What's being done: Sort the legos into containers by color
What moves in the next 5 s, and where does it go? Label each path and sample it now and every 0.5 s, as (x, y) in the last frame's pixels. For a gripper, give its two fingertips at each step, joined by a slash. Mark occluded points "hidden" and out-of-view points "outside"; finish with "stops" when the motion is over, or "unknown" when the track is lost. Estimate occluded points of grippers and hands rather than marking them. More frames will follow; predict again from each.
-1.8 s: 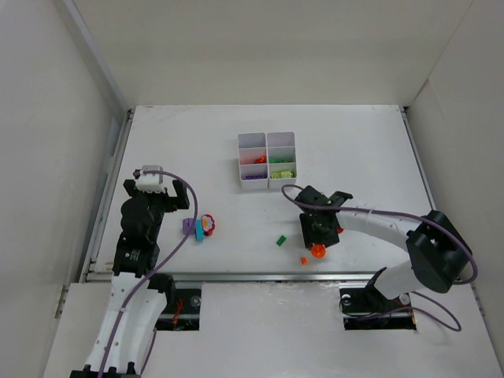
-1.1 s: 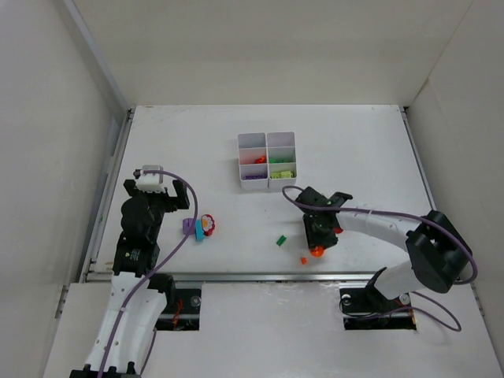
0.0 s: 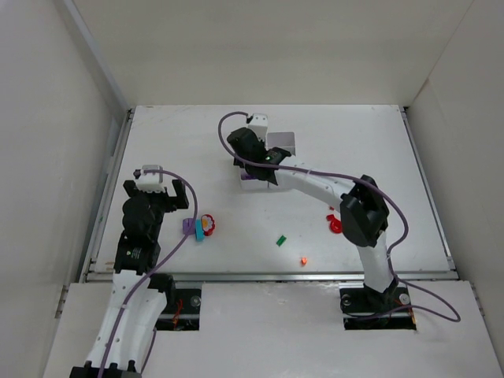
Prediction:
robot's right gripper: (240, 154)/(250, 155) (242, 151)/(251, 152) (242, 152)/(256, 153) (262, 160)/(283, 159) (296, 266)/(315, 262) (295, 269)/(312, 266) (295, 268)/(310, 265) (299, 266)/(308, 264) (303, 262)/(304, 262) (260, 188)/(263, 188) (251, 155)/(253, 155)

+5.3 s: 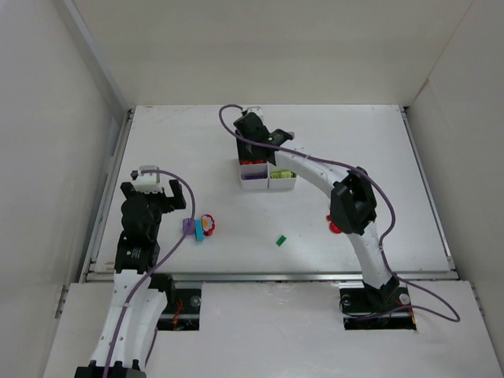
robot's left gripper: (148, 185)/(179, 184) (148, 185)/(180, 184) (148, 185)/(179, 184) (149, 185)/(180, 184) (149, 185)/(180, 184) (149, 185)/(181, 184) (151, 173)/(183, 180) (150, 165)/(182, 176) (174, 150)/(201, 165) (180, 149)/(207, 164) (180, 152)/(207, 166)
robot's right gripper: (244, 155)/(257, 153) (242, 153)/(260, 150) (249, 158)/(252, 157) (248, 158)/(252, 157) (243, 161)/(261, 157) (245, 156)/(264, 152) (315, 175)/(341, 181) (332, 178)/(353, 188) (323, 197)/(340, 204) (327, 205)/(336, 208) (332, 206)/(336, 208)

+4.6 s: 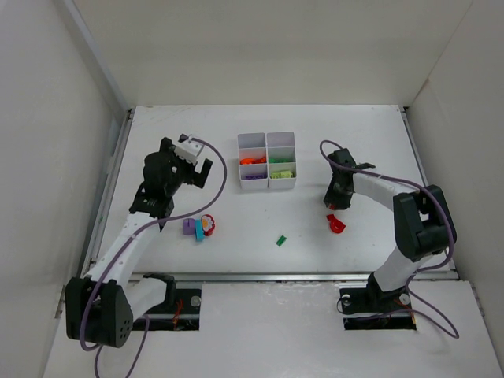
small red lego brick: (332, 206) hidden hidden hidden hidden hidden hidden (277, 143) (281, 144) hidden hidden
robot's left gripper: (180, 150)/(207, 165) (180, 151)/(207, 165) (179, 154)/(207, 168) (176, 158)/(205, 171) (176, 158)/(205, 172) (177, 161)/(206, 174) (177, 166)/(205, 178) (174, 166)/(203, 178) (171, 167)/(200, 177) (171, 168)/(201, 179) (175, 166)/(204, 177)
robot's right gripper: (328, 205)/(335, 208) (331, 205)/(335, 206) (287, 148)/(291, 148) (284, 155)/(288, 154) (285, 155)/(289, 154) (292, 150)/(296, 151) (281, 141)/(284, 143) (277, 137)/(280, 140) (271, 133)/(281, 143) (266, 140)/(286, 144) (320, 217)/(347, 216)

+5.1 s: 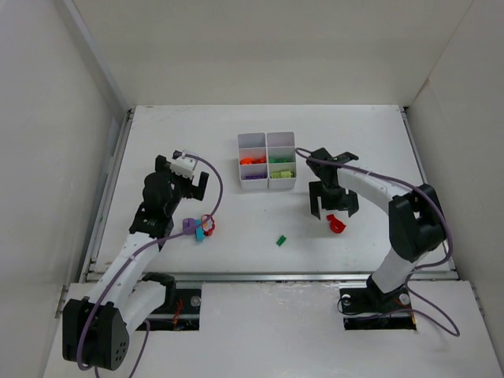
robot's right gripper: (322, 218)/(349, 216) (327, 227)/(346, 226) (328, 227)/(343, 226) (308, 177)/(323, 175) (282, 138)/(296, 136) (275, 132)/(289, 130) (270, 137)/(289, 134) (323, 170)/(344, 174) (327, 214)/(341, 218) (327, 215)/(338, 218) (326, 215)/(332, 217)

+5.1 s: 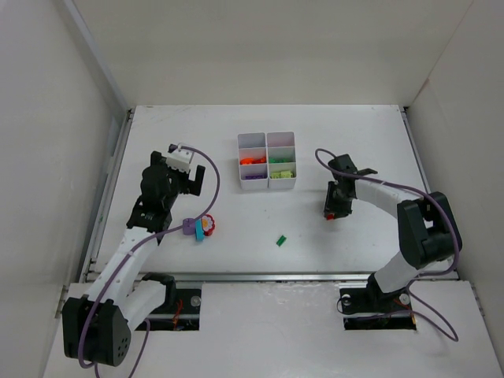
small green lego brick: (281, 240) (281, 240) (281, 240) (281, 240) (281, 240) (281, 240) (282, 241) (283, 232) (280, 189) (277, 153) (276, 151)
robot's left gripper: (170, 163)/(199, 172) (169, 164)/(198, 174) (168, 166)/(197, 177) (170, 169)/(198, 183) (173, 173)/(199, 188) (177, 173)/(203, 190) (189, 176)/(212, 194) (189, 177)/(212, 196) (186, 187)/(204, 210) (186, 201)/(197, 228) (186, 207)/(195, 234)
robot's right gripper: (326, 215)/(332, 217) (294, 148)/(301, 150) (279, 141)/(286, 142) (271, 135)/(281, 136) (271, 147)/(289, 145) (276, 234)/(291, 226) (274, 242)/(290, 237) (283, 240)/(286, 239) (284, 154)/(288, 155) (278, 148)/(281, 150) (276, 148)/(279, 149)

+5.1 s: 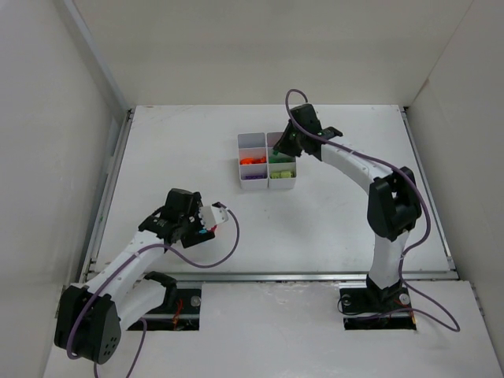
purple lego block: hidden hidden hidden hidden (211, 191) (220, 181) (219, 177) (218, 176) (214, 176) hidden (234, 158)
teal lego with red flower piece: (206, 227) (208, 225) (210, 222) (213, 216) (225, 188) (233, 174) (232, 170) (231, 169) (246, 164) (276, 147) (305, 143)
robot's left gripper: (186, 207)/(195, 233) (191, 214)/(195, 228) (193, 214)/(196, 222) (194, 212)/(198, 220) (206, 190)/(211, 199) (217, 172)/(221, 181) (216, 170)/(220, 179) (216, 168)/(220, 177) (208, 179)/(212, 187) (218, 181)/(223, 187) (235, 148)/(240, 154)
robot's right gripper: (276, 148)/(279, 149) (281, 157)/(283, 159) (274, 151)/(288, 159) (262, 143)/(280, 145) (258, 156)/(272, 144) (237, 180)/(242, 163) (235, 173)/(244, 162) (233, 168)/(236, 163) (252, 164)/(255, 161) (282, 144)/(287, 141) (306, 143)/(313, 141)

